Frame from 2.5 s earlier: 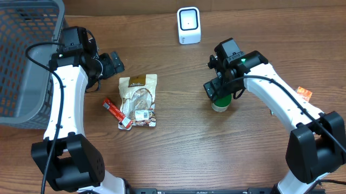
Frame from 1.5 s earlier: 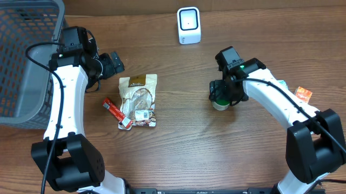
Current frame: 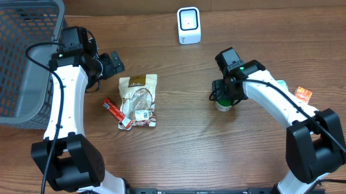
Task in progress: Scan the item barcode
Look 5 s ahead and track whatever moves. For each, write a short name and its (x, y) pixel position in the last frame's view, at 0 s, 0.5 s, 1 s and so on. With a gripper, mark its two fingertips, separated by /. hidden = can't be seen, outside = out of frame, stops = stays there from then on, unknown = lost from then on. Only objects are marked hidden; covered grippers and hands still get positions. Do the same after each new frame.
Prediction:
robot's right gripper: (216, 96)/(233, 95) (219, 96)/(235, 97) (220, 98)/(241, 99) (220, 99)/(242, 99) (219, 98)/(241, 98) (217, 100)/(239, 99) (218, 100)/(239, 99) (219, 102)/(238, 101) (218, 101)/(237, 100) (219, 103)/(237, 102) (219, 104)/(237, 103)

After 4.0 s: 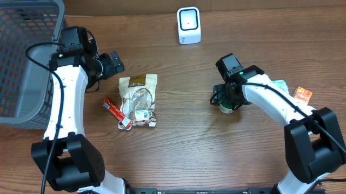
small jar with green lid: (228, 103) (228, 104) (228, 104) (227, 102) (227, 102) (220, 92) (207, 74) (191, 44) (186, 12) (191, 2) (193, 4)
robot's right gripper: (218, 101)/(237, 100) (219, 103)/(237, 102) (219, 104)/(237, 103) (218, 100)/(236, 99) (218, 99)/(235, 98) (217, 87)/(234, 85) (200, 67)/(216, 67) (185, 37)/(200, 37) (181, 8)/(196, 8) (186, 0)/(201, 2) (188, 2)/(202, 4)

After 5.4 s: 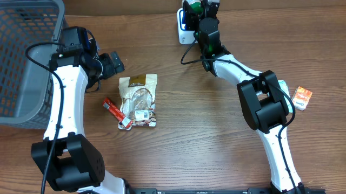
small jar with green lid: (192, 5) (189, 5) hidden hidden hidden (260, 97) (258, 98) (259, 98) (262, 99) stops
robot's right gripper: (188, 5)/(202, 7) (184, 6)/(199, 6) (182, 7)/(198, 7) (203, 7)/(222, 6) (237, 70)/(255, 69) (251, 95)/(268, 96) (248, 95)/(270, 96) (248, 94)/(272, 94) (254, 93)/(279, 93) (233, 61)/(256, 61) (158, 83)/(173, 78)

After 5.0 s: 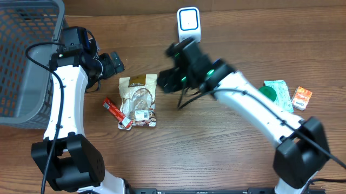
cream and brown snack pouch: (138, 101) (138, 101) (142, 101) (155, 101) (155, 101) (155, 101) (155, 101) (155, 102) (154, 103) (164, 99) (177, 93)
red stick sachet: (117, 113) (117, 113) (108, 115) stops
robot's left gripper: (100, 77)/(123, 66) (100, 77)/(123, 66) (100, 77)/(123, 66) (100, 77)/(123, 66) (100, 77)/(123, 66) (106, 80)/(125, 69) (147, 103)/(147, 103) (170, 111)/(170, 111) (167, 97)/(167, 97) (133, 102)/(133, 102) (159, 99)/(160, 99)
robot's right gripper: (158, 83)/(173, 78) (137, 110)/(141, 107) (152, 113)/(153, 113) (184, 110)/(184, 110) (175, 92)/(180, 92) (186, 95)/(191, 94) (200, 91)/(205, 91) (201, 94)/(205, 94) (206, 91)/(211, 91) (205, 90)/(210, 91) (209, 94)/(215, 94)

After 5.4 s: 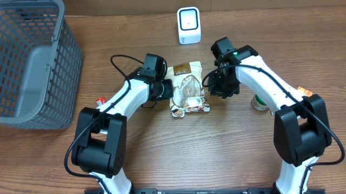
cream and brown snack pouch: (188, 88) (185, 92) (180, 108) (180, 124) (180, 124) (180, 124) (179, 123) (179, 121) (181, 117) (187, 108) (187, 108)
robot's left gripper: (167, 93)/(171, 93) (153, 101)/(164, 99) (144, 108)/(159, 106) (142, 108)/(158, 105) (139, 108)/(158, 104) (146, 128)/(164, 124) (156, 127)/(167, 124) (162, 124)/(163, 123) (165, 119)/(167, 118) (170, 109)/(171, 108) (171, 108)/(172, 108)
robot's right gripper: (211, 95)/(217, 95) (188, 100)/(193, 100) (170, 119)/(175, 120) (180, 113)/(186, 113) (188, 110)/(205, 110) (188, 112)/(205, 112) (187, 112)/(204, 112) (184, 116)/(202, 117) (197, 109)/(214, 113) (194, 103)/(207, 106) (186, 106)/(195, 108)

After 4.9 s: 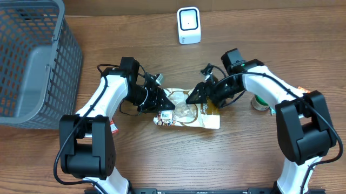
cream and brown snack pouch: (187, 108) (187, 109) (188, 109) (190, 108) (193, 102) (194, 97) (196, 73) (192, 33) (185, 1) hidden (187, 2)
robot's left gripper: (171, 108)/(172, 108) (170, 108)/(171, 107) (164, 106)/(177, 103) (144, 107)/(162, 103) (129, 100)/(151, 95) (106, 92)/(127, 82) stops
robot's right gripper: (187, 104)/(197, 107) (189, 107)/(194, 108) (191, 107)/(196, 107) (196, 107)/(198, 107) (198, 103)/(200, 102) (199, 96)/(201, 94) (200, 88)/(203, 87) (205, 32)/(208, 28) (202, 13)/(205, 9) (197, 12)/(199, 8) (191, 20)/(192, 17)

